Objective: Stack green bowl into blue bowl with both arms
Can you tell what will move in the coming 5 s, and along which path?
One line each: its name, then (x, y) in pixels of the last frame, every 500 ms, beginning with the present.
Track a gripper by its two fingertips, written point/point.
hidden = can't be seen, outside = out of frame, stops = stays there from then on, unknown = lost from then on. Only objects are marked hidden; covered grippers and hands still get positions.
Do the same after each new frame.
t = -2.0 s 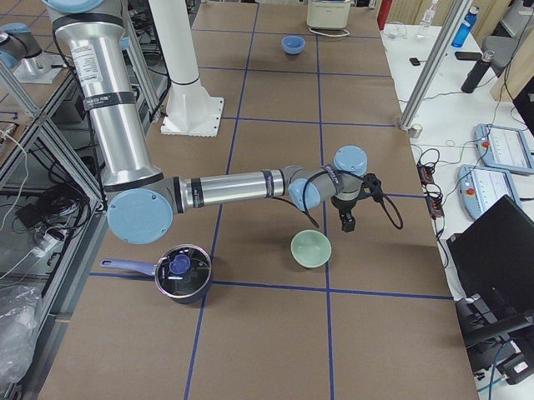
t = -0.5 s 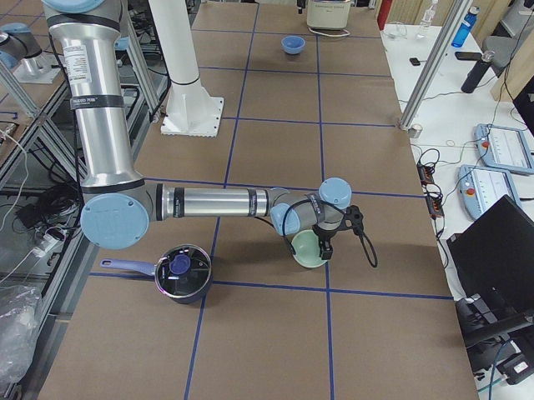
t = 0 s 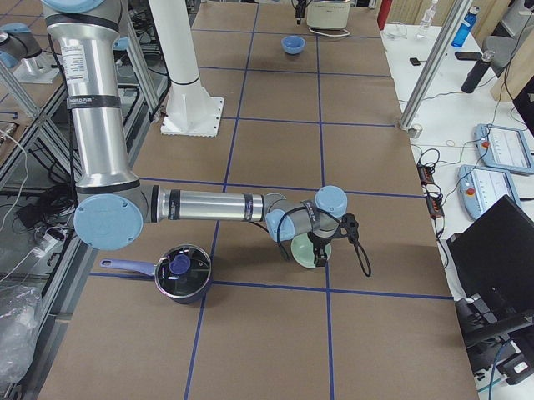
green bowl: (310, 249) (310, 249) (310, 249) (310, 249) (310, 249) (310, 249) (310, 249) (311, 249) (312, 247) (313, 245) (323, 228)
robot's left gripper: (302, 17)/(299, 23) (305, 26)/(301, 32) (304, 31)/(301, 37) (303, 32)/(299, 38) (302, 34)/(298, 40) (302, 35)/(298, 40) (301, 38)/(299, 41) stops
robot's right gripper: (313, 237)/(316, 261) (313, 238)/(316, 262) (313, 240)/(316, 265) (312, 242)/(315, 266) (308, 252)/(310, 277) (310, 252)/(312, 276) (312, 254)/(313, 270) (312, 256)/(313, 267) (312, 259)/(312, 265) (312, 259)/(312, 260) (320, 245)/(320, 246)

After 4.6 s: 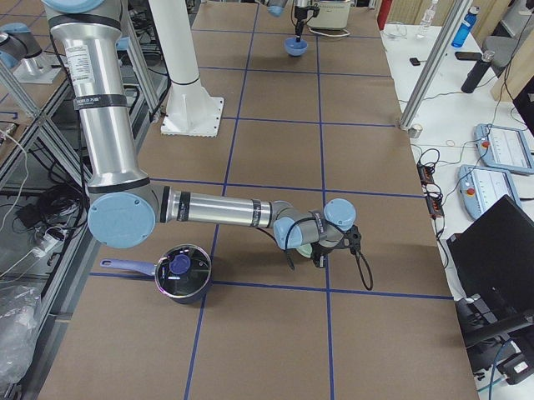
green bowl: (313, 244) (327, 222) (334, 197) (335, 175) (333, 157) (332, 138) (331, 135) (331, 135) (331, 133) (331, 129) (324, 122)
blue bowl: (295, 47) (301, 51) (299, 66) (295, 83) (292, 96) (290, 108) (288, 111) (286, 113) stops
robot's left gripper: (298, 41)/(298, 41) (302, 42)/(302, 42) (302, 58)/(302, 59) (295, 83)/(295, 83) (294, 93)/(293, 93) (293, 102)/(293, 102) (291, 106)/(290, 106) (290, 107)/(289, 107) (289, 107)/(289, 107) (290, 105)/(288, 108) (296, 88)/(291, 95)
robot's right gripper: (313, 256)/(313, 258) (325, 238)/(325, 239) (334, 211)/(335, 212) (335, 185)/(336, 186) (338, 161)/(338, 162) (336, 148)/(336, 148) (335, 144)/(335, 145) (335, 144)/(335, 145) (335, 146)/(335, 147) (334, 146)/(335, 147) (332, 131)/(332, 132)

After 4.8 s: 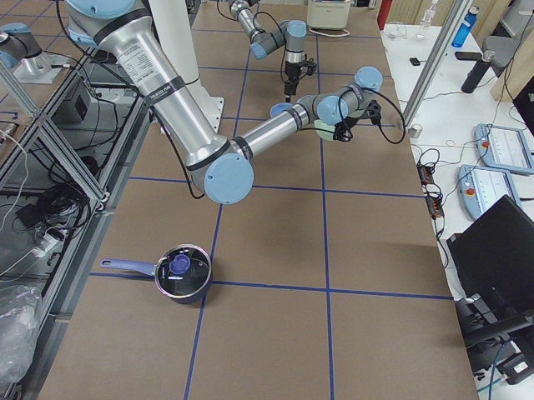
green bowl: (330, 127) (316, 116) (302, 105) (291, 98) (289, 103) (288, 107) (287, 109) (286, 111) stops
robot's left gripper: (292, 99)/(287, 105) (307, 70)/(302, 75) (319, 35)/(314, 40) (322, 17)/(318, 23) stops
robot's right gripper: (335, 141)/(335, 142) (322, 118)/(322, 118) (299, 104)/(299, 105) (293, 109)/(293, 110) (292, 114)/(292, 114) (289, 115)/(289, 115) (287, 116)/(287, 117) (288, 118)/(288, 118) (288, 116)/(288, 119) (286, 107)/(288, 119) (296, 111)/(297, 127)

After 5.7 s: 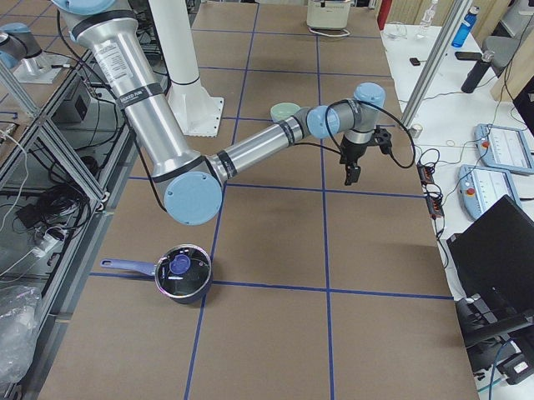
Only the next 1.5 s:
robot's left gripper: outside/(323, 6) outside outside outside
robot's right gripper: (342, 166)/(347, 186) (355, 214)/(360, 239) (347, 235)/(353, 262) (347, 246)/(353, 273)

